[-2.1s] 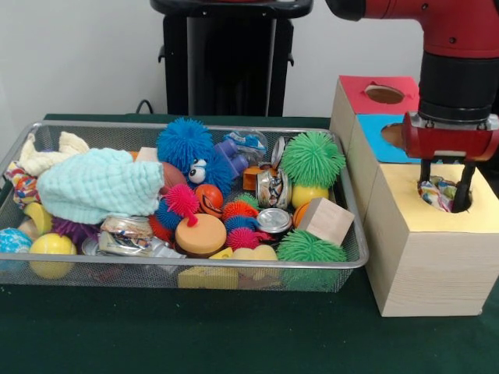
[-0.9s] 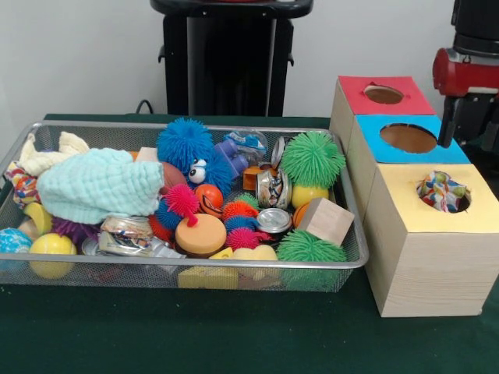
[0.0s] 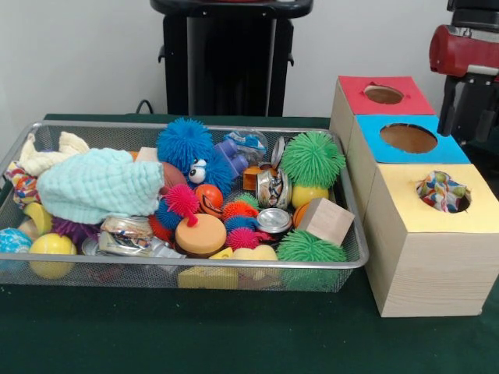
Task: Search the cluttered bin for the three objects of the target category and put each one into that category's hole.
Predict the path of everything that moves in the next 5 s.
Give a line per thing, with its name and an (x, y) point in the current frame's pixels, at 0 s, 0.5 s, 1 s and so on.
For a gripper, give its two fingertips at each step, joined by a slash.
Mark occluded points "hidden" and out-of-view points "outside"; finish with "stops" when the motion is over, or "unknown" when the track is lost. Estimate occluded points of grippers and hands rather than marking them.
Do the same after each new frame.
gripper: (471, 137)/(445, 134) (457, 136)/(457, 136) (451, 142)/(451, 142) (441, 156)/(441, 156) (411, 173)/(411, 173) (410, 174)/(410, 174) (411, 170)/(411, 170) (420, 142)/(420, 142) (423, 102)/(423, 102) (416, 82)/(416, 82) (410, 81)/(410, 81)

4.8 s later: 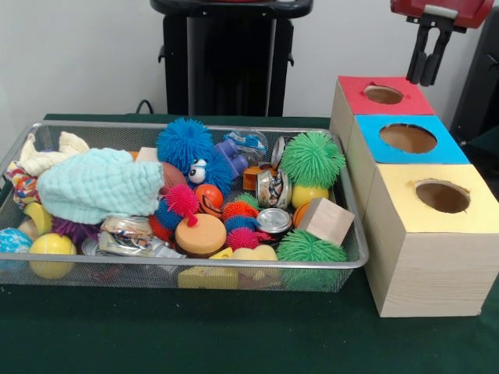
gripper: (414, 81)/(414, 81) (408, 81)/(408, 81) (383, 85)/(383, 85) (329, 89)/(329, 89) (285, 84)/(285, 84) (299, 96)/(270, 89) (310, 101)/(278, 93) (312, 106)/(281, 99) (308, 129)/(278, 123) (315, 144)/(287, 139) (332, 147)/(306, 143)

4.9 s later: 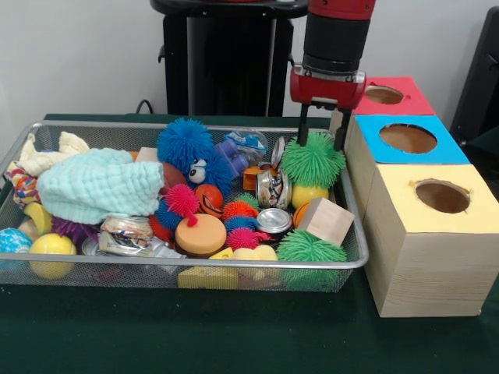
gripper: (330, 148)/(303, 144) (337, 149)/(311, 147) (337, 158)/(311, 155) (329, 154)/(312, 152) (314, 151)/(314, 151) (315, 141)/(315, 141) (324, 93)/(324, 93) (337, 55)/(337, 55) (343, 25)/(343, 25) (331, 54)/(331, 54) (314, 107)/(314, 107)

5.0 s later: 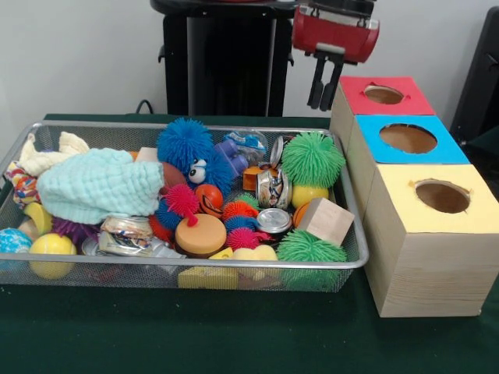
green spiky puffer ball: (313, 160) (313, 160) (313, 160) (313, 160) (313, 159) (314, 159) (314, 157) (315, 153) (321, 143) (343, 109) (361, 71)
gripper: (314, 107)/(314, 107) (312, 136)/(300, 133) (314, 148)/(288, 142) (312, 157)/(286, 150) (319, 167)/(293, 161) (324, 166)/(299, 160) (324, 165)/(299, 160) (314, 156)/(314, 156) (317, 149)/(317, 149) (345, 108)/(345, 108) (361, 60)/(361, 60)

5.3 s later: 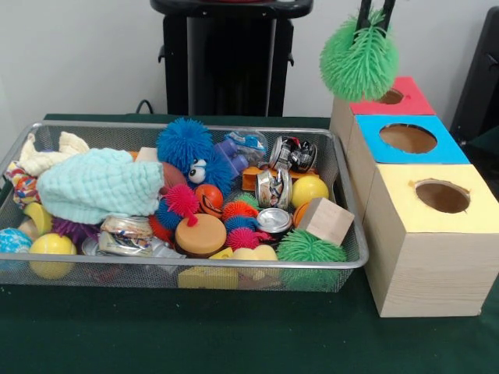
green spiky puffer ball: (359, 60) (348, 72) (299, 105) (273, 123) (233, 191) (238, 181) stops
gripper: (360, 51)/(360, 51) (345, 62)/(345, 62) (291, 98)/(291, 98) (276, 107)/(267, 104) (291, 110)/(262, 102) (301, 107)/(271, 99) (266, 93)/(235, 84) (194, 72)/(162, 63) (150, 85)/(119, 77) (158, 118)/(126, 110) (184, 147)/(151, 141)

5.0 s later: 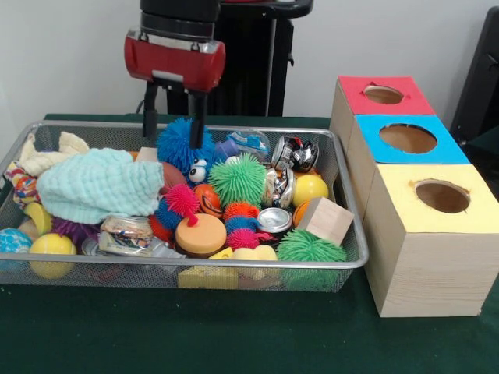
gripper: (183, 146)/(150, 139) (210, 160)/(176, 154) (211, 161)/(176, 152) (183, 152)/(144, 139) (132, 141)/(91, 124) (105, 148)/(63, 129) (105, 177)/(66, 162) (118, 192)/(83, 180) (142, 165)/(111, 155) (141, 158)/(111, 148) (143, 166)/(110, 157)

